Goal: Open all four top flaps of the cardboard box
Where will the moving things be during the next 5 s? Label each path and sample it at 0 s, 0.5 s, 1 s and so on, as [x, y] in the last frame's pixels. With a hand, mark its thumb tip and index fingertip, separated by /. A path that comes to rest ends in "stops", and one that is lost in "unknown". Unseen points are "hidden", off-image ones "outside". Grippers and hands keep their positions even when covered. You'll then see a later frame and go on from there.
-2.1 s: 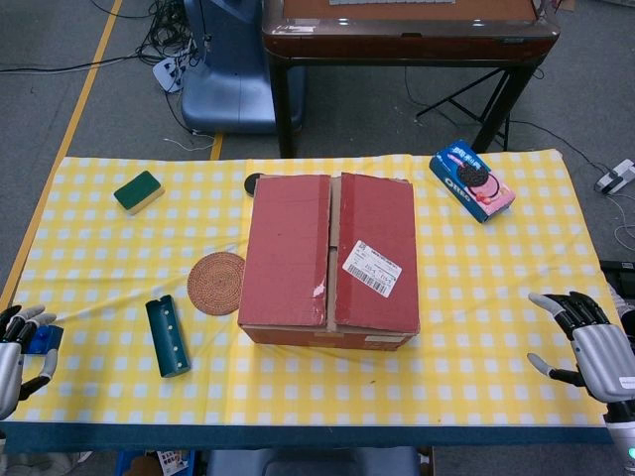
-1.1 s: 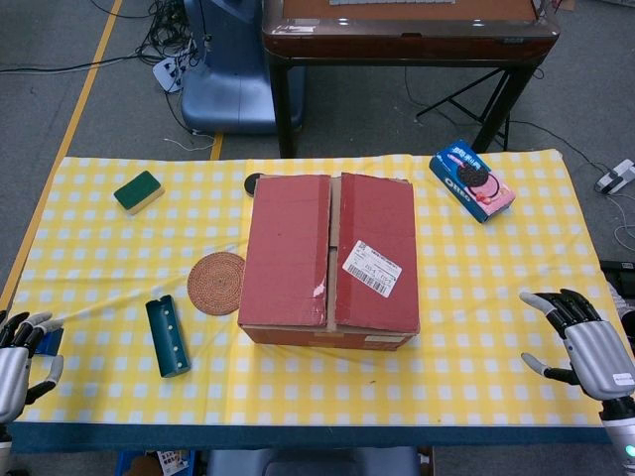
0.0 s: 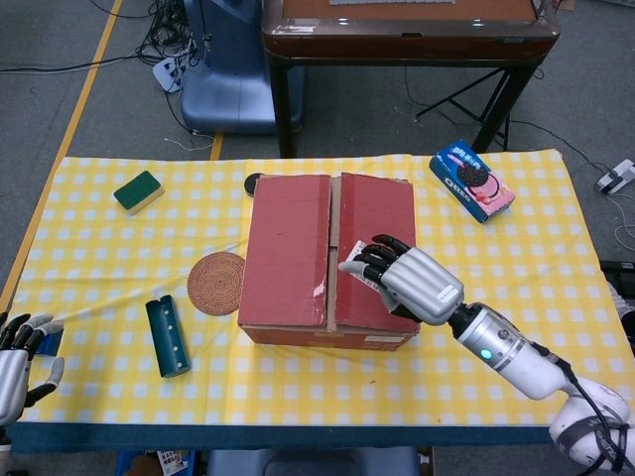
red cardboard box: [330, 260] [330, 260] [330, 260] [331, 259] [331, 258] [331, 258] [337, 257] [346, 261] stops
left hand: [61, 358]/[63, 324] [61, 358]/[64, 325] [62, 359]/[65, 327] [65, 358]/[68, 326] [69, 357]/[72, 325] [72, 354]/[76, 322] [76, 352]/[80, 320] [84, 348]/[89, 315] [123, 331]/[133, 298] [196, 309]/[214, 281] [272, 300]/[294, 283]
right hand: [381, 292]/[339, 267] [343, 288]/[312, 277] [340, 287]/[314, 276] [348, 280]/[324, 272] [359, 270]/[334, 258] [388, 253]/[360, 235] [434, 248]/[404, 228] [492, 252]/[463, 236] [504, 266]/[474, 254] [496, 283]/[470, 272] [499, 283]/[473, 272]

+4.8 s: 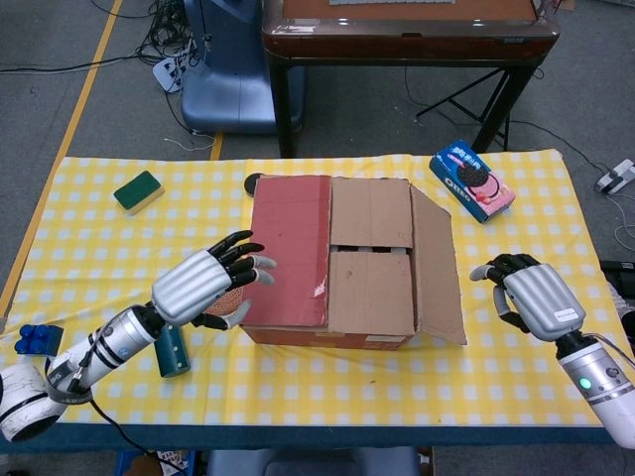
red cardboard box: [347, 262] [347, 262] [347, 262] [347, 262] [347, 262] [347, 261] [347, 259] [347, 258] [345, 257] [323, 254] [339, 261]
left hand: [249, 300]/[274, 282] [306, 299]/[324, 286] [339, 303]/[351, 290] [346, 304]/[353, 290] [343, 302]/[347, 287] [336, 299]/[339, 282] [317, 286]/[320, 265] [296, 269]/[299, 249] [274, 256]/[276, 234] [242, 236]/[241, 215] [212, 231]/[207, 213]
right hand: [497, 289]/[471, 278] [502, 276]/[476, 264] [507, 269]/[479, 257] [509, 268]/[481, 256] [510, 268]/[482, 257] [512, 268]/[484, 257] [511, 266]/[482, 255] [506, 264]/[478, 254] [503, 262]/[474, 251] [501, 261]/[473, 250] [495, 263]/[467, 250]

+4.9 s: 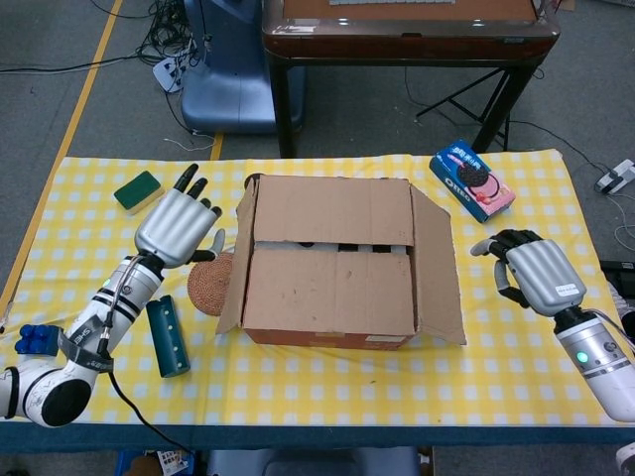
red cardboard box: [340, 261] [333, 261] [333, 261] [333, 261] [333, 261] [333, 261] [333, 261] [333, 257] [333, 248] [333, 238] [333, 255]
left hand: [222, 230]/[220, 211] [172, 234]/[156, 218] [123, 271]/[109, 250] [95, 302]/[81, 279] [89, 316]/[77, 293] [89, 318]/[77, 295] [87, 319]/[76, 295] [83, 321]/[72, 298] [76, 326]/[64, 303] [72, 328]/[61, 305] [78, 328]/[66, 305]
right hand: [499, 264]/[471, 252] [477, 261]/[451, 242] [446, 257]/[423, 226] [414, 254]/[392, 208] [394, 253]/[370, 200] [387, 250]/[364, 194] [384, 235]/[364, 173] [387, 187]/[375, 121] [395, 150]/[391, 83] [405, 138]/[407, 71] [400, 156]/[394, 97]

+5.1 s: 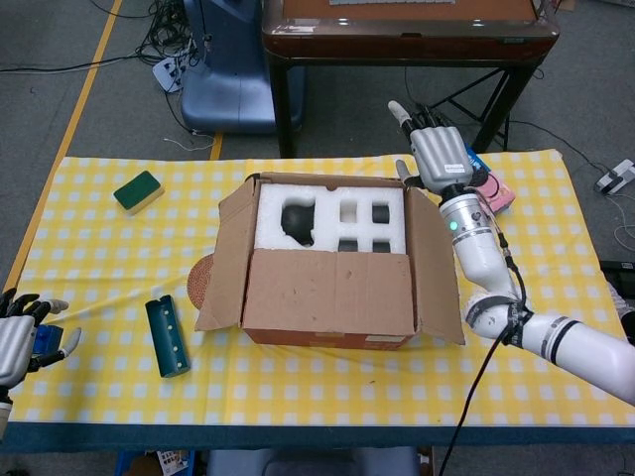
left hand: [79, 328]/[67, 305] [79, 330]/[67, 307] [79, 332]/[68, 310] [80, 333]/[69, 311] [82, 333]/[72, 311] [83, 332]/[73, 311] [86, 331]/[76, 310] [89, 329]/[79, 308] [92, 329]/[81, 309] stops
right hand: [399, 161]/[390, 103] [401, 218]/[381, 189] [402, 255]/[377, 245] [401, 258]/[381, 253] [400, 257]/[381, 253] [399, 255]/[378, 253] [402, 251]/[378, 250] [411, 245]/[377, 243] [422, 244]/[377, 240] [444, 264]/[392, 260] [465, 288]/[410, 289]

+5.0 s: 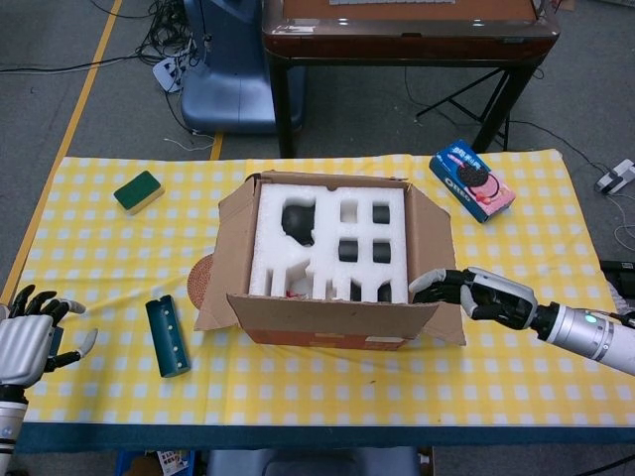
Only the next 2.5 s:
red cardboard box: [333, 260] [333, 262] [331, 281] stops
left hand: [96, 329]/[85, 309] [97, 328]/[86, 309] [96, 328]/[85, 308] [90, 325]/[79, 304] [83, 325]/[72, 302] [78, 328]/[66, 302]
right hand: [465, 288]/[410, 289] [458, 310]/[403, 318] [450, 315]/[395, 320] [484, 298]/[439, 287] [513, 293]/[477, 268] [526, 300]/[494, 269]

